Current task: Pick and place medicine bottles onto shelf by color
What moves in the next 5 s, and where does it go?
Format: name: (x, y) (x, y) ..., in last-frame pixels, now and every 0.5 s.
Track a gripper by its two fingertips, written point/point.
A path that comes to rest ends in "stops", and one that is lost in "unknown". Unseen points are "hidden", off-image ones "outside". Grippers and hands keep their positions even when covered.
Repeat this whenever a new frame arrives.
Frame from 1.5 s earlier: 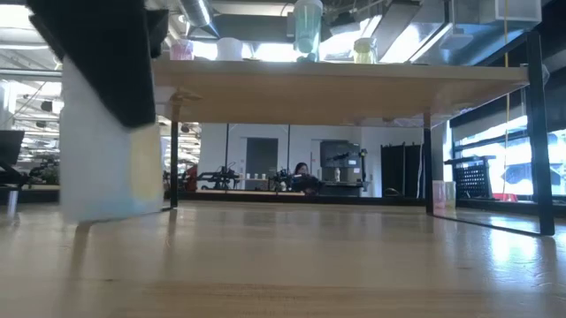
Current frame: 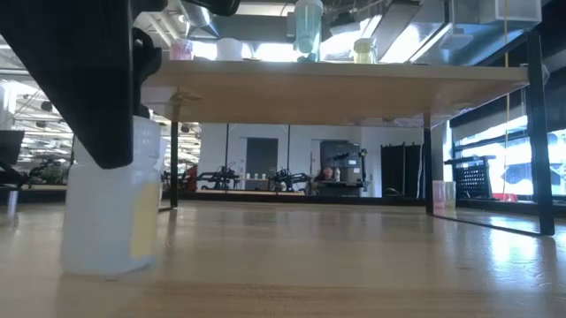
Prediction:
white bottle with yellow label: (112, 196) hidden hidden hidden hidden (235, 12) (231, 18) (228, 24) (225, 28) stops
left gripper: (116, 167)/(135, 162) outside outside outside outside outside outside outside (236, 8)/(214, 12) stops

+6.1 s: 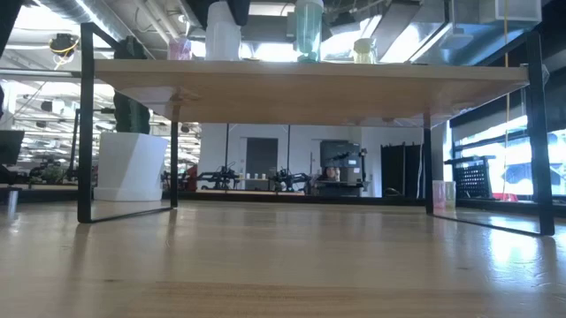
right gripper: outside outside outside outside outside outside (417, 22)/(436, 25) (440, 79)/(461, 80) (428, 115)/(451, 116) (427, 131)/(451, 132) (425, 147)/(451, 148)

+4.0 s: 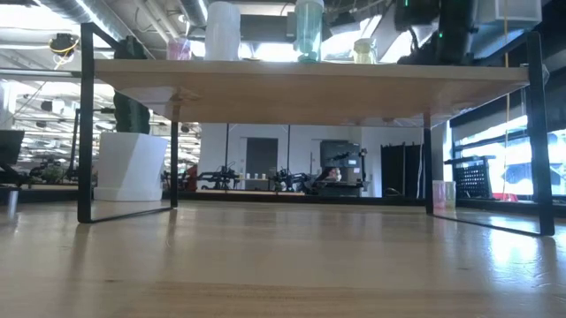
right gripper: (428, 115)/(451, 116) (427, 131)/(451, 132) (425, 147)/(451, 148) (424, 162)/(451, 163) (424, 171)/(450, 172) (424, 175)/(451, 176) (425, 180)/(452, 181) (426, 187)/(450, 188) (429, 186)/(445, 187) stops

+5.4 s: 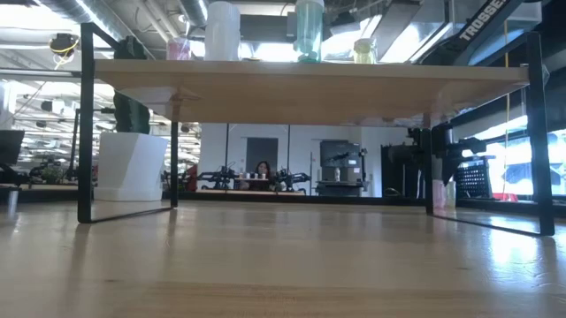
pink pill bottle: (438, 194) (438, 194) (437, 187) (434, 173) hidden (395, 49) hidden hidden hidden hidden hidden
right gripper: (430, 185)/(445, 186) (430, 185)/(445, 186) (428, 178)/(443, 179) (424, 161)/(439, 162) (401, 107)/(416, 107) (390, 52)/(400, 51) outside outside outside outside outside

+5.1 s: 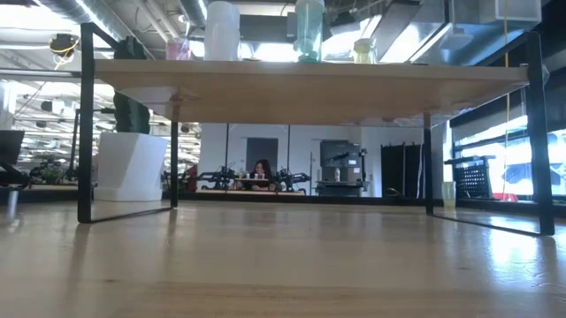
pink pill bottle: hidden (515, 58) (437, 123) (373, 142) (365, 152) (380, 170) (385, 176) (386, 177) (387, 178) (388, 187) (388, 195)
right gripper: outside (500, 0)/(454, 31) (429, 78)/(405, 86) (366, 98)/(375, 99) (359, 112)/(365, 111) (376, 137)/(366, 133) (381, 143)/(367, 139) (382, 144)/(368, 139) (384, 144)/(369, 140) (380, 126)/(368, 121) (376, 108)/(367, 103)

